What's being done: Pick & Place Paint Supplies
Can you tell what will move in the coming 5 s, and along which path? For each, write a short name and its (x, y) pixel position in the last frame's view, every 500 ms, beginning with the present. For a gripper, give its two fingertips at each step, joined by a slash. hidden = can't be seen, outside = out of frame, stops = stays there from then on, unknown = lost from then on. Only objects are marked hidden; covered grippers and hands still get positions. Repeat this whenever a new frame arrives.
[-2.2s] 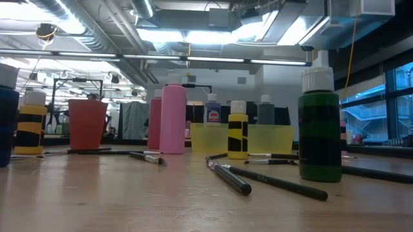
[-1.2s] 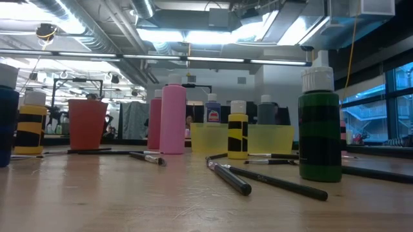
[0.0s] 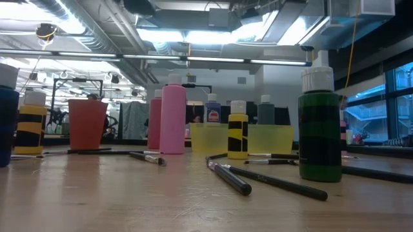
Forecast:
dark pink paint bottle: (156, 121) (156, 121) (156, 121) (156, 121) (156, 121) (156, 121) (156, 121) (156, 121) (156, 121) (154, 120) (148, 112)
robot's left gripper: (156, 17)/(151, 10) (159, 62)/(157, 57) (161, 85)/(159, 81) (163, 86)/(160, 83) (162, 88)/(159, 86) (161, 88)/(158, 86) (163, 98)/(159, 96) (163, 100)/(160, 98) (163, 99)/(161, 98) (161, 100)/(160, 99) (153, 92)/(152, 91)

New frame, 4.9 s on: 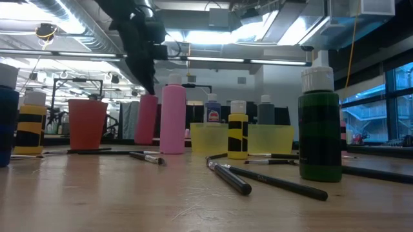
dark pink paint bottle: (146, 117) (154, 93) (160, 72) (177, 55) (194, 56) (208, 78) (210, 103) (210, 114) (210, 120) stops
robot's left gripper: (154, 94)/(153, 94) (159, 70)/(158, 69) (165, 48)/(163, 47) (176, 32)/(176, 30) (191, 33)/(192, 30) (209, 55)/(211, 53) (212, 81)/(213, 79) (212, 95)/(214, 95) (212, 98)/(214, 98) (211, 99)/(214, 98) (209, 93)/(211, 92)

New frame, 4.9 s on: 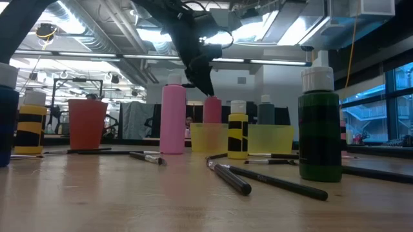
robot's left gripper: (209, 96)/(211, 95) (198, 84)/(200, 84) (182, 39)/(183, 37) (163, 22)/(163, 17) (159, 24)/(159, 20) (137, 19)/(137, 14) (117, 5)/outside (95, 11)/(91, 5) (87, 13)/(82, 8) (92, 10)/(88, 4) (93, 9)/(89, 4)
robot's right gripper: outside outside outside outside outside (307, 1)/(315, 9) (293, 4)/(305, 14) (269, 51)/(294, 57) (266, 108)/(294, 113) (279, 147)/(307, 149) (278, 150)/(304, 151)

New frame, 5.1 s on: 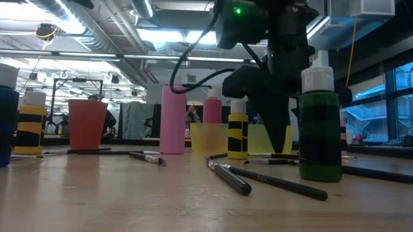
large black paintbrush: (348, 171) (348, 171) (348, 171) (348, 171) (348, 171) (348, 171) (348, 171) (348, 171) (347, 171) (338, 163) (325, 129)
thin black paintbrush: (285, 162) (285, 162) (285, 162) (285, 162) (285, 162) (285, 162) (285, 162) (285, 162) (283, 161) (277, 160) (270, 159)
robot's right gripper: (280, 153)/(306, 153) (284, 165)/(312, 165) (277, 163)/(303, 164) (284, 165)/(308, 165) (290, 166)/(314, 166) (291, 166)/(310, 166) (285, 166)/(303, 166) (288, 165)/(299, 165) (289, 165)/(294, 165) (294, 165)/(295, 165) (292, 131)/(292, 131)

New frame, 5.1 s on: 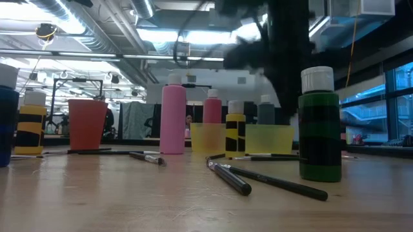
large black paintbrush: (323, 122) (236, 6) hidden hidden hidden hidden hidden hidden hidden hidden hidden
robot's left gripper: (92, 7)/(87, 1) outside outside outside outside outside outside outside outside outside outside
robot's right gripper: (288, 114)/(288, 114) outside outside outside outside outside outside outside outside outside outside

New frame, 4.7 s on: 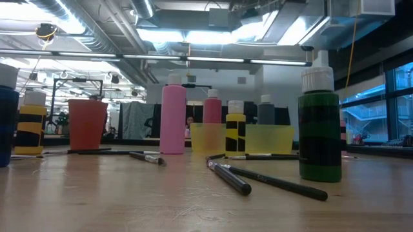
large black paintbrush: hidden hidden (99, 39) (91, 63) (89, 70) (92, 79) (92, 90) (90, 106) (87, 121) stops
robot's left gripper: outside outside (104, 29)/(105, 29) (99, 53)/(99, 52) (94, 59)/(95, 59) (99, 68)/(100, 68) (99, 81)/(100, 80) (98, 86)/(100, 85) (101, 84)/(106, 80) (107, 73)/(112, 68) (114, 31)/(117, 21)

